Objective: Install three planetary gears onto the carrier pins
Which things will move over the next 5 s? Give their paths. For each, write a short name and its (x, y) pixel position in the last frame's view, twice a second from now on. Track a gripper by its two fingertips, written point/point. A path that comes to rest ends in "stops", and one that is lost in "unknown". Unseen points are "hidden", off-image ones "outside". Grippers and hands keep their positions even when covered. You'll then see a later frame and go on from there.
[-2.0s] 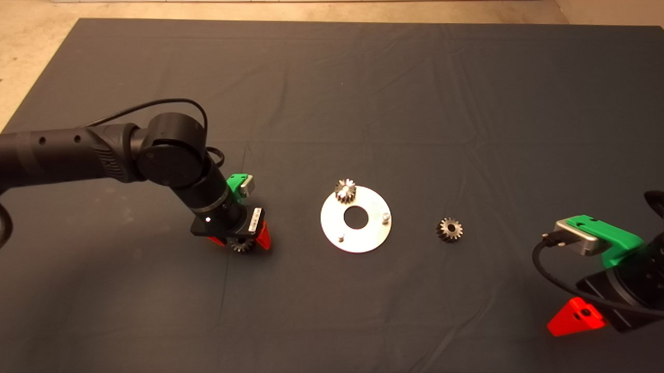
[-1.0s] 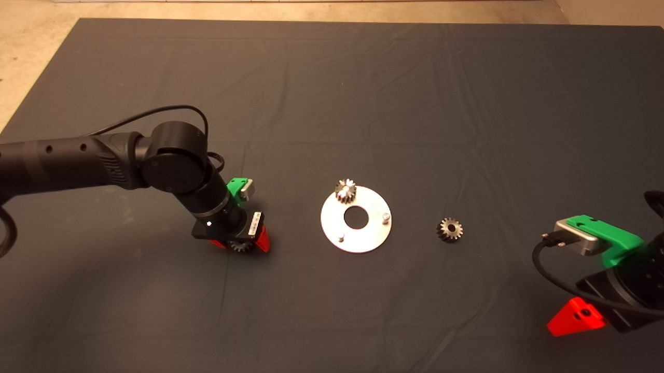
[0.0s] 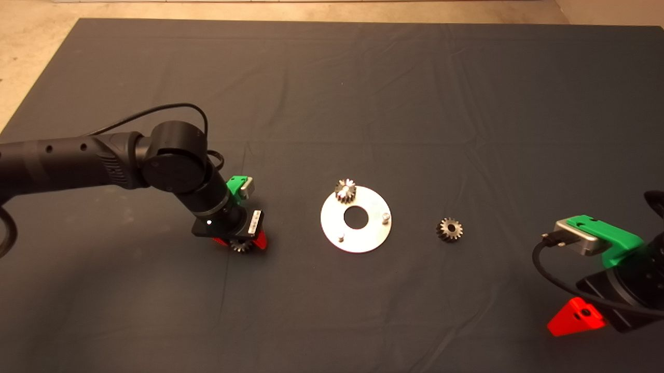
small steel gear: (242, 241) (241, 241) (241, 241) (240, 241) (239, 241) (234, 243) (264, 243) (293, 247) (310, 238) (322, 233) (331, 231)
robot's left gripper: (231, 245)/(261, 245) (233, 244)/(258, 244) (235, 243)/(254, 242) (236, 242)/(253, 242) (235, 242)/(250, 241) (222, 245)/(236, 245) (258, 237)/(273, 239) (293, 248)/(308, 251) (310, 242)/(325, 244) (307, 233)/(321, 234) (324, 227)/(339, 229)

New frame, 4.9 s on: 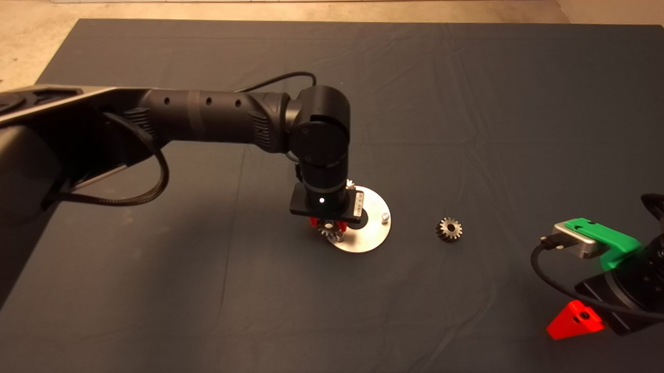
robot's left gripper: (320, 229)/(335, 230) (324, 223)/(339, 225) (325, 224)/(339, 226) (325, 224)/(339, 226) (326, 226)/(341, 228) (327, 228)/(342, 229) (330, 229)/(345, 230) (331, 230)/(346, 231) (331, 230)/(346, 231) (333, 231)/(348, 232) (335, 236)/(350, 237)

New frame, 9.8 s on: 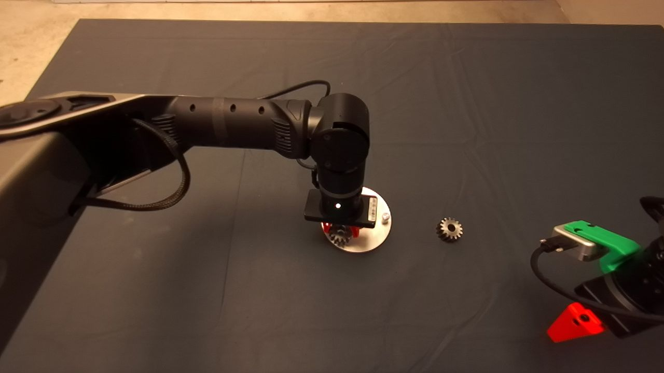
robot's left gripper: (336, 232)/(350, 233) (336, 232)/(350, 233) (336, 234)/(350, 235) (335, 233)/(350, 234) (334, 233)/(351, 234) (330, 231)/(351, 233) (312, 219)/(342, 222) (249, 233)/(287, 236) (204, 280)/(249, 286) (187, 317)/(236, 322) (192, 326)/(242, 334)
robot's right gripper: (558, 337)/(611, 319) (558, 337)/(612, 319) (558, 337)/(611, 319) (558, 337)/(612, 319) (558, 337)/(612, 319) (558, 337)/(612, 319) (558, 337)/(612, 319) (556, 337)/(605, 314) (517, 281)/(552, 255) (488, 259)/(509, 227) (476, 256)/(487, 219)

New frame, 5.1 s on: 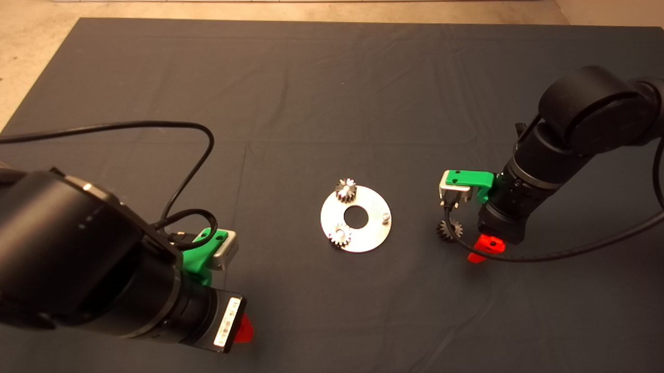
robot's left gripper: (192, 327)/(242, 336) (192, 329)/(242, 336) (191, 329)/(241, 336) (190, 330)/(241, 337) (188, 334)/(239, 340) (183, 341)/(235, 347) stops
robot's right gripper: (474, 257)/(484, 218) (463, 249)/(472, 209) (461, 246)/(469, 206) (458, 256)/(466, 216) (454, 261)/(461, 222) (449, 255)/(456, 221) (447, 248)/(454, 218) (444, 242)/(451, 217) stops

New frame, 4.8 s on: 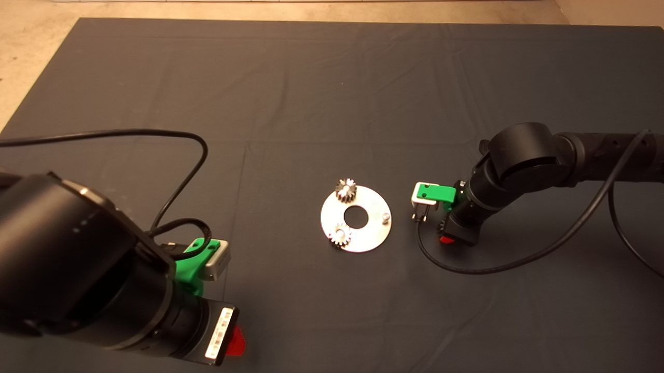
small steel gear: (449, 229) (450, 226) (450, 223) (446, 213) (425, 199) (406, 199) (394, 204) (388, 209) (385, 212) stops
robot's right gripper: (444, 238)/(449, 221) (445, 238)/(449, 222) (445, 237)/(449, 222) (444, 222)/(447, 208) (418, 204)/(422, 189) (400, 203)/(404, 189) (391, 209)/(395, 195) (385, 214)/(388, 199) (382, 216)/(385, 202) stops

